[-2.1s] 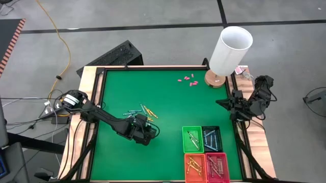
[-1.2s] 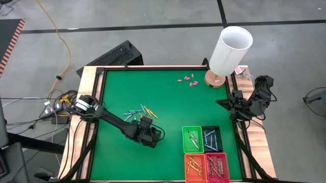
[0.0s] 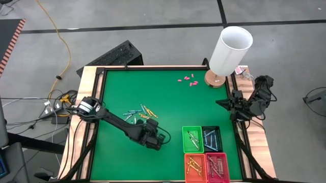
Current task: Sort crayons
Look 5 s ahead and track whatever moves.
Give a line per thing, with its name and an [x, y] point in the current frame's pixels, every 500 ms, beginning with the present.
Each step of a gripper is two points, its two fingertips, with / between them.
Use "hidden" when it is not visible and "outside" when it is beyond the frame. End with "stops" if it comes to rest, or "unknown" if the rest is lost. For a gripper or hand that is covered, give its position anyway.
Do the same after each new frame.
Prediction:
silver crayon: hidden [177, 127] [187, 126] [193, 131] [196, 135] [194, 141] stops
robot's left gripper: [156, 128]/[156, 128] [178, 126]/[178, 127] [188, 126]/[188, 126] [196, 132]/[196, 132] [197, 134]/[197, 135] [196, 132]/[197, 139] [178, 121]/[179, 128] [143, 106]/[146, 111] [129, 116]/[133, 119] [123, 117]/[127, 120] [124, 118]/[127, 121]

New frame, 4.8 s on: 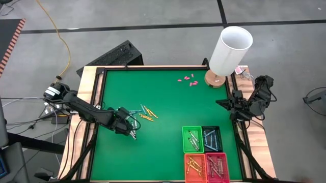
silver crayon: hidden hidden hidden hidden hidden [162, 119] [176, 120] [188, 128] [191, 134] [194, 140] [197, 145]
robot's left gripper: [123, 118]/[127, 121] [124, 118]/[128, 121] [123, 121]/[126, 124] [126, 122]/[126, 122] [135, 120]/[135, 120] [161, 122]/[161, 122] [172, 121]/[173, 122] [187, 130]/[187, 131] [196, 137]/[196, 137] [196, 134]/[197, 139] [185, 128]/[186, 133]

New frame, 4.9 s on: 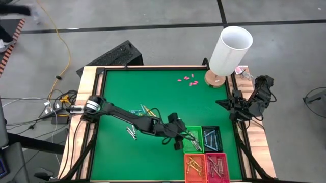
silver crayon: hidden hidden hidden hidden hidden hidden hidden hidden hidden [172, 120] [186, 126]
silver crayon: [134, 129] hidden hidden hidden hidden hidden hidden [127, 130] [125, 129] stops
silver crayon: [131, 132] hidden hidden hidden hidden [131, 132] [131, 132] [128, 134] [126, 135] stops
silver crayon: [131, 135] hidden hidden hidden hidden [131, 135] [131, 135] [127, 137] [125, 139] stops
robot's left gripper: [188, 129]/[189, 134] [167, 123]/[168, 128] [148, 127]/[150, 131] [140, 127]/[142, 131] [137, 122]/[140, 125] [136, 121]/[139, 123] [136, 122]/[139, 124] [137, 122]/[138, 123] [147, 121]/[147, 121] [172, 121]/[172, 121] [185, 126]/[185, 126]

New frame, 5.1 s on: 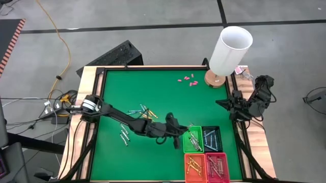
silver crayon: [188, 127] [199, 135] [194, 139] [193, 140] stops
robot's left gripper: [188, 128]/[188, 128] [199, 136]/[199, 136] [196, 135]/[197, 139] [190, 136]/[191, 141] [156, 135]/[158, 141] [137, 136]/[139, 141] [128, 130]/[129, 135] [126, 128]/[127, 133] [128, 129]/[128, 129] [133, 129]/[133, 129] [142, 127]/[142, 127]

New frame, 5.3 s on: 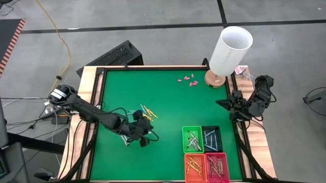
silver crayon: hidden hidden hidden hidden hidden hidden hidden [180, 123] [185, 124] [190, 130] [195, 136]
robot's left gripper: [153, 127]/[153, 127] [152, 132]/[152, 134] [149, 129]/[150, 135] [148, 131]/[148, 137] [147, 132]/[147, 134] [151, 131]/[151, 131] [168, 126]/[168, 126] [181, 123]/[181, 123] [188, 125]/[188, 125] [199, 133]/[199, 134] [199, 134]/[200, 137]

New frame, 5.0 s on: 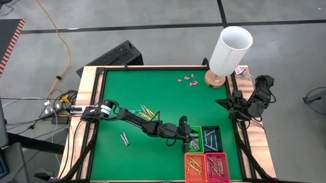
silver crayon: [195, 136] [191, 137] [187, 139] stops
robot's left gripper: [199, 134]/[200, 137] [195, 131]/[196, 137] [173, 122]/[174, 128] [155, 120]/[156, 125] [150, 118]/[152, 123] [152, 116]/[154, 120] [152, 111]/[155, 115] [151, 112]/[153, 116] [141, 115]/[143, 119] [133, 125]/[135, 129] [133, 131]/[134, 135]

